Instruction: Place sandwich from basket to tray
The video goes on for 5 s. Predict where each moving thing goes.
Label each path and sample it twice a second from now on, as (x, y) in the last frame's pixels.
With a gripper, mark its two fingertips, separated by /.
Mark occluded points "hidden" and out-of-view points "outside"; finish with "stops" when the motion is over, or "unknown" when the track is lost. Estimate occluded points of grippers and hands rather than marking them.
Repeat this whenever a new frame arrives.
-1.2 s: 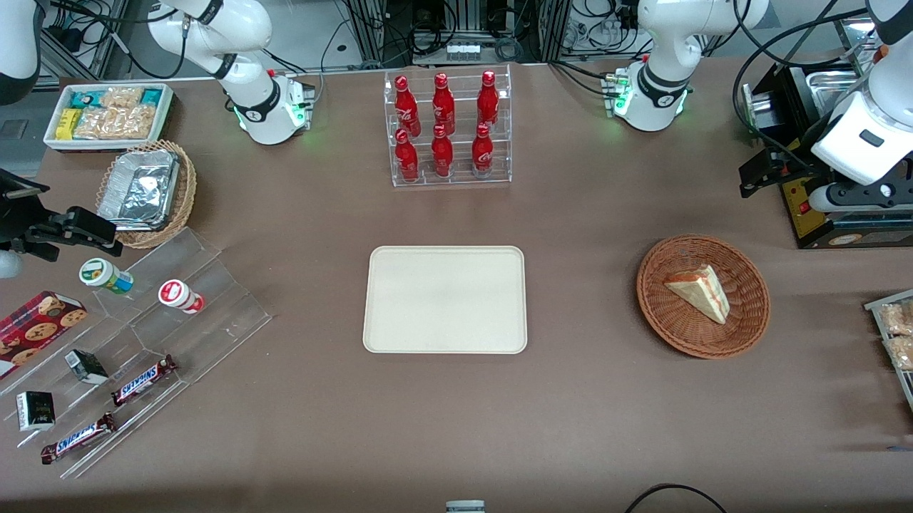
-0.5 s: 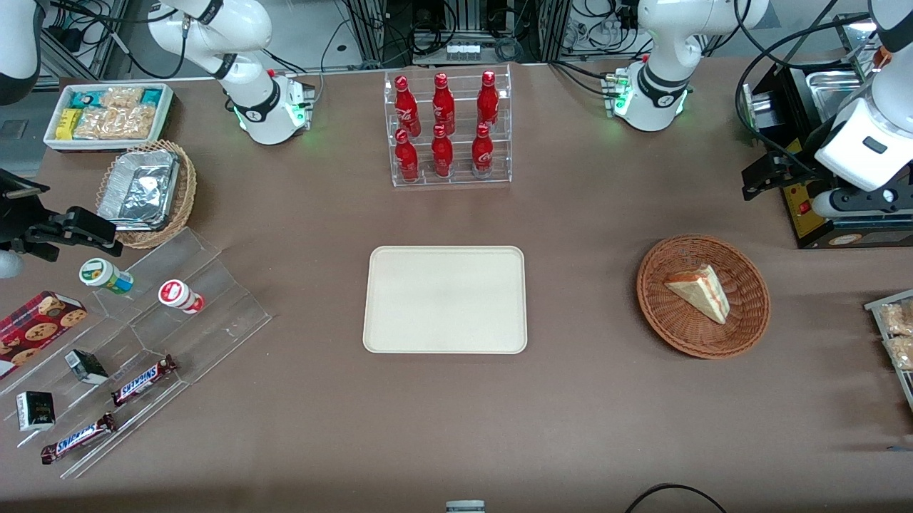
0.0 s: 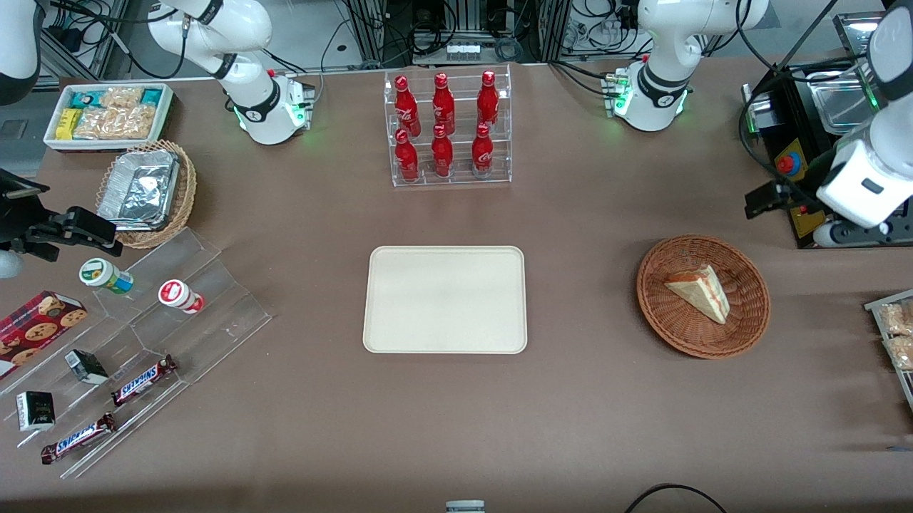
triangular sandwich: (700, 292) (700, 292) (700, 292) (700, 292) (700, 292) (700, 292) (677, 285) (612, 289) (549, 293) (493, 294) (484, 294)
gripper: (749, 214)/(805, 209) (725, 251)/(773, 243) (712, 275)/(751, 262) (706, 291)/(738, 270) (694, 299)/(721, 276) (690, 296)/(706, 284) (689, 277)/(700, 271) (598, 274)/(610, 272) (517, 278)/(530, 278) (492, 282)/(504, 283) (481, 283)/(493, 284)

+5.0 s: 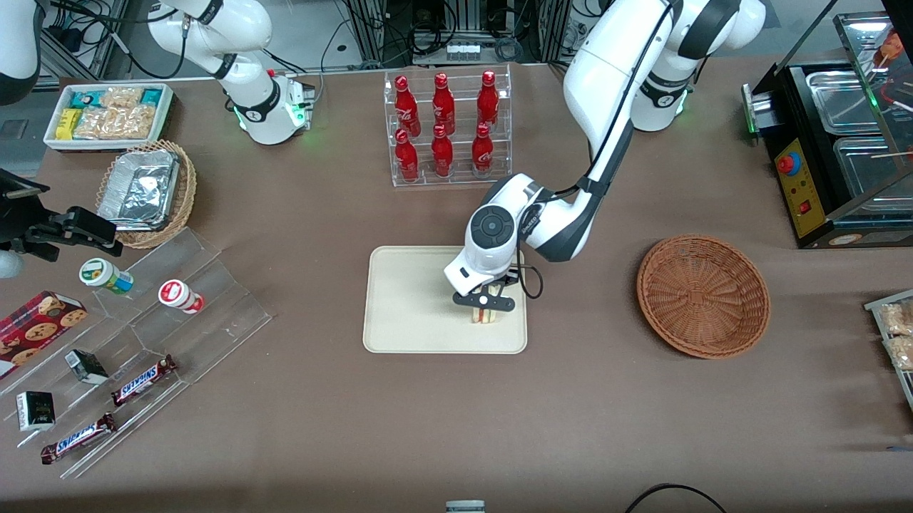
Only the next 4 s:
gripper: (481, 283)/(493, 285) (480, 285)/(494, 286) (474, 286)/(502, 288) (500, 293)/(542, 290) (578, 286)/(625, 282) (665, 262)/(715, 262) (748, 200)/(805, 199) (775, 168)/(840, 169) (774, 170)/(838, 169)

